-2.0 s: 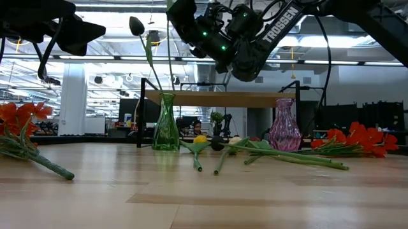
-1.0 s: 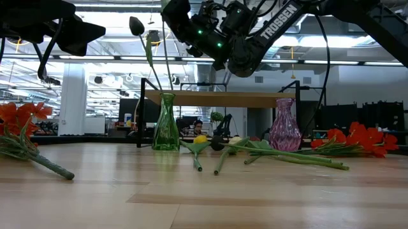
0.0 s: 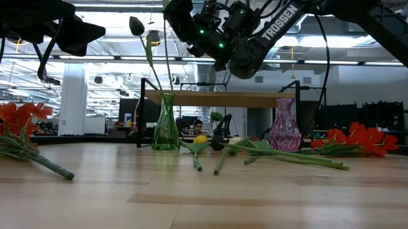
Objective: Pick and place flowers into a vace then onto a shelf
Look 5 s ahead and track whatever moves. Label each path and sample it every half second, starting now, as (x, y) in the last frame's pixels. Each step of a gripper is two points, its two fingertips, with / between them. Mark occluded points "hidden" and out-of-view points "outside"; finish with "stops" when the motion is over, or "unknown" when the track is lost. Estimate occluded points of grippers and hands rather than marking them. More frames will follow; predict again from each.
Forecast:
red tulip: (166, 35) (169, 36) (167, 35) (159, 35) (152, 35) (191, 28) (219, 23) (199, 29) (179, 34) (167, 37) (167, 38)
robot's left gripper: (104, 31)/(76, 12) (104, 31)/(76, 12) (104, 31)/(76, 12) (104, 31)/(76, 12) (104, 26)/(77, 3) (105, 23)/(78, 0) (110, 27)/(91, 7) outside outside (129, 1)/outside outside
robot's right gripper: (166, 13)/(167, 13) (171, 13)/(171, 13) (168, 12)/(169, 13) (164, 9)/(164, 9) outside outside outside outside outside outside outside

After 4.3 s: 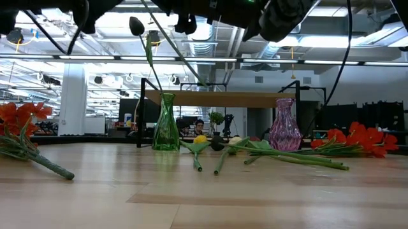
red tulip: (167, 37) (167, 37) (166, 38) (167, 39) (167, 39) (166, 39) (163, 41) (155, 52) (152, 60) (151, 64) (151, 65)
robot's left gripper: outside outside outside outside outside outside outside outside outside outside (131, 3)/(131, 3)
robot's right gripper: outside outside outside outside outside outside outside outside (128, 5)/(130, 9) (129, 10)/(129, 11) (130, 12)/(130, 12)

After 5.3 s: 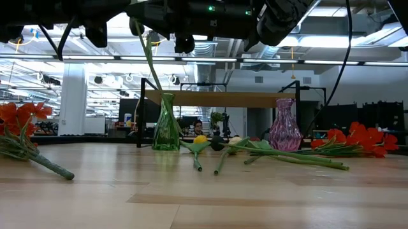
red tulip: (151, 66) (151, 66) (150, 50) (161, 41) (172, 32) (172, 34) (171, 43) (169, 51) (169, 61) (165, 66) (172, 73)
robot's left gripper: (131, 2)/(131, 2) (132, 7)/outside (127, 13)/(122, 3) outside outside outside stops
robot's right gripper: (130, 12)/(130, 12) (129, 12)/(129, 12) (135, 8)/(135, 8) outside outside (175, 7)/(175, 7) (172, 13)/(172, 13) (168, 22)/(169, 23) (162, 31)/(167, 35) (159, 47)/(166, 51) (179, 43)/(185, 48)

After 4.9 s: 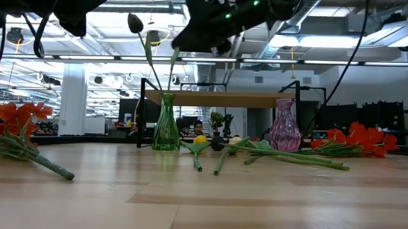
black tulip with long stem: (271, 152) (271, 152) (271, 152) (271, 152) (271, 152) (269, 151) (267, 150) (265, 151) (263, 151) (261, 152) (270, 151)
robot's right gripper: (174, 44)/(180, 48) (199, 41)/(203, 48) (193, 95)/(201, 99) (207, 115)/(215, 117) (211, 123)/(219, 124) (218, 148)/(225, 147) (215, 145)/(223, 145) (215, 145)/(223, 145) (215, 145)/(223, 145) (215, 147)/(223, 147) (218, 149)/(224, 149)

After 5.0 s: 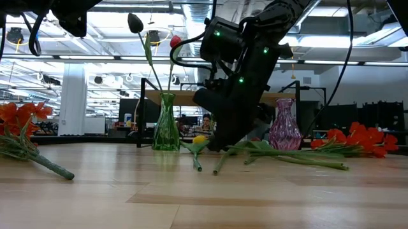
red tulip: (172, 73) (172, 73) (167, 73) (163, 73) stops
black tulip with leaf: (150, 64) (150, 64) (144, 65) (141, 66) stops
black tulip with long stem: (270, 151) (271, 148) (260, 134) (257, 119) (263, 109) hidden (143, 33) (149, 55) (151, 63) (153, 66) (149, 58)
green glass vase: (166, 124) (166, 124) (158, 124) (153, 124) stops
robot's left gripper: outside outside outside outside outside outside outside (108, 4)/outside (111, 2)/outside outside outside
robot's right gripper: (218, 149)/(224, 149) (214, 145)/(215, 145) (211, 130)/(212, 130) (212, 124)/(212, 124) (217, 94)/(217, 94) (173, 6)/(173, 6) outside outside (111, 9)/(111, 9) (110, 12)/(112, 16) (117, 15)/(125, 27)

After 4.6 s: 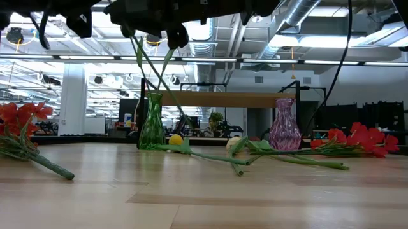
black tulip with long stem: (153, 66) (148, 56) (143, 46) (143, 38) (151, 38) (147, 38) (144, 38) (143, 38) (145, 39) (158, 47) (160, 53)
robot's left gripper: outside outside outside outside outside outside outside outside outside (145, 3)/outside outside
robot's right gripper: (110, 13)/(114, 19) (121, 17)/(129, 29) (128, 24)/(135, 36) (141, 34)/(146, 44) (143, 37)/(147, 46) (144, 39)/(148, 47) (144, 39)/(148, 47) (144, 40)/(148, 48) (144, 40)/(149, 48) (145, 41)/(149, 49) (157, 56)/(161, 64)

